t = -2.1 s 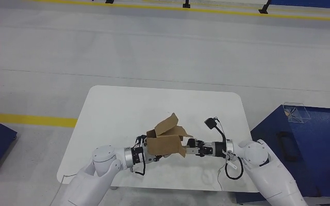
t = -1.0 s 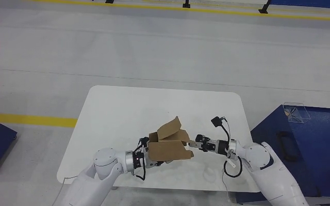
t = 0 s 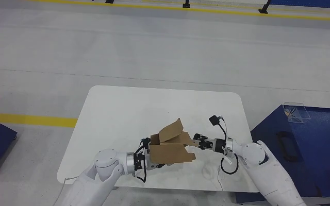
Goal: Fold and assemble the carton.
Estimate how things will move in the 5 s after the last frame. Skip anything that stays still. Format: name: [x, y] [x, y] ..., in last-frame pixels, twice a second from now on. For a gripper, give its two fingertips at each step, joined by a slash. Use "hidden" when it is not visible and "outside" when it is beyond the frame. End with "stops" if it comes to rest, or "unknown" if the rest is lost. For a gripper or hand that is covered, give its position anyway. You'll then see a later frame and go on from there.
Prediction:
brown cardboard carton: [171, 145] [171, 144] [172, 144] [173, 146] [172, 148] [172, 147] [172, 147] [172, 147] [170, 142] [168, 139] [167, 138]
robot's left gripper: [176, 155]/[176, 154] [177, 153]/[177, 153] [178, 154]/[178, 154] [179, 156]/[179, 156] [180, 157]/[180, 157] [179, 158]/[179, 158] [178, 157]/[178, 157] [179, 156]/[179, 155] [179, 152]/[179, 152] [174, 146]/[174, 146] [174, 146]/[174, 146]
robot's right gripper: [187, 141]/[193, 139] [203, 135]/[201, 136] [206, 130]/[203, 131] [195, 136]/[196, 135] [183, 143]/[186, 142] [183, 142]/[186, 141] [184, 141]/[187, 140] [185, 139]/[187, 139] [188, 134]/[190, 135] [199, 137]/[199, 134] [185, 144]/[190, 139]

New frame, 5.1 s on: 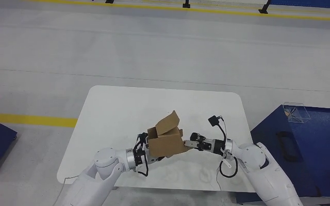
robot's right gripper: [185, 143]/[191, 138] [181, 146]/[186, 140] [182, 145]/[186, 139] [192, 128]/[200, 126] [184, 127]/[201, 123] [177, 136]/[194, 128] [180, 135]/[197, 128] [181, 148]/[194, 142] [184, 146]/[191, 140] [187, 139]/[194, 134] [185, 138]/[193, 134]

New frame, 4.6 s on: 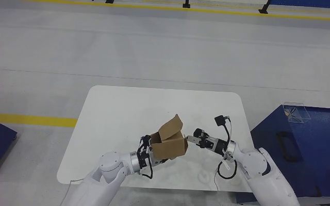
brown cardboard carton: [169, 141] [170, 141] [168, 141] [168, 141] [168, 141] [168, 140] [167, 138] [165, 134] [170, 134] [172, 135] [159, 139]
robot's left gripper: [178, 148]/[178, 148] [178, 148]/[178, 148] [177, 148]/[177, 148] [177, 149]/[177, 148] [177, 148]/[177, 148] [177, 148]/[177, 148] [177, 146]/[177, 146] [174, 140]/[174, 140] [179, 143]/[179, 143] [180, 141]/[180, 140] [165, 152]/[165, 152]
robot's right gripper: [187, 138]/[194, 133] [185, 138]/[192, 134] [183, 140]/[191, 136] [184, 138]/[191, 134] [183, 142]/[190, 140] [181, 141]/[188, 139] [206, 123]/[209, 122] [231, 113]/[230, 116] stops

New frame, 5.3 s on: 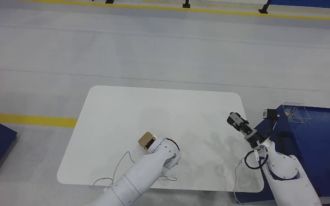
robot's left gripper: [161, 154]/[161, 154] [180, 153]/[159, 135] [176, 152]/[163, 123] [176, 154]/[163, 125] [176, 154]/[164, 125] [145, 169]/[147, 138] [142, 179]/[151, 150] [147, 171]/[157, 144] [147, 170]/[157, 143] [151, 166]/[161, 139] [152, 160]/[157, 133]
robot's right gripper: [231, 113]/[230, 116] [231, 113]/[230, 116] [231, 113]/[230, 116] [231, 113]/[230, 116] [230, 114]/[229, 116] [205, 114]/[219, 110] [177, 131]/[196, 118] [166, 138]/[186, 125] [164, 142]/[183, 128] [166, 134]/[186, 121] [172, 144]/[191, 131]

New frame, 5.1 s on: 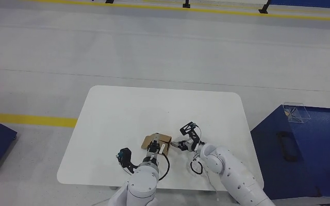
robot's left gripper: [152, 160]/[157, 133] [152, 160]/[157, 133] [155, 154]/[152, 132] [153, 155]/[142, 139] [150, 154]/[138, 141] [148, 152]/[137, 140] [145, 150]/[133, 138] [140, 143]/[125, 135] [141, 140]/[127, 133] [142, 147]/[130, 134] [143, 145]/[132, 132]
robot's right gripper: [171, 144]/[189, 131] [168, 133]/[188, 123] [170, 126]/[191, 118] [167, 131]/[188, 119] [164, 135]/[184, 122] [160, 137]/[180, 122] stops

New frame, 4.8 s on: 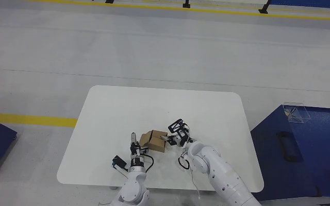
brown cardboard carton: [155, 141] [154, 140] [158, 139] [161, 139] [158, 136] [155, 134] stops
robot's left gripper: [144, 147]/[132, 133] [141, 140]/[128, 128] [147, 134]/[134, 126] [153, 133]/[139, 126] [154, 134]/[139, 127] [154, 134]/[139, 127] [147, 124]/[143, 112] [140, 119]/[140, 100] [139, 118]/[141, 100] [132, 130]/[155, 121] [131, 133]/[153, 123]
robot's right gripper: [160, 137]/[181, 123] [160, 139]/[180, 124] [163, 134]/[184, 120] [175, 137]/[195, 125] [166, 134]/[186, 121] [162, 128]/[182, 116] [174, 121]/[195, 111] [180, 119]/[201, 109] [179, 119]/[200, 110] [163, 125]/[181, 115] [163, 125]/[182, 115]

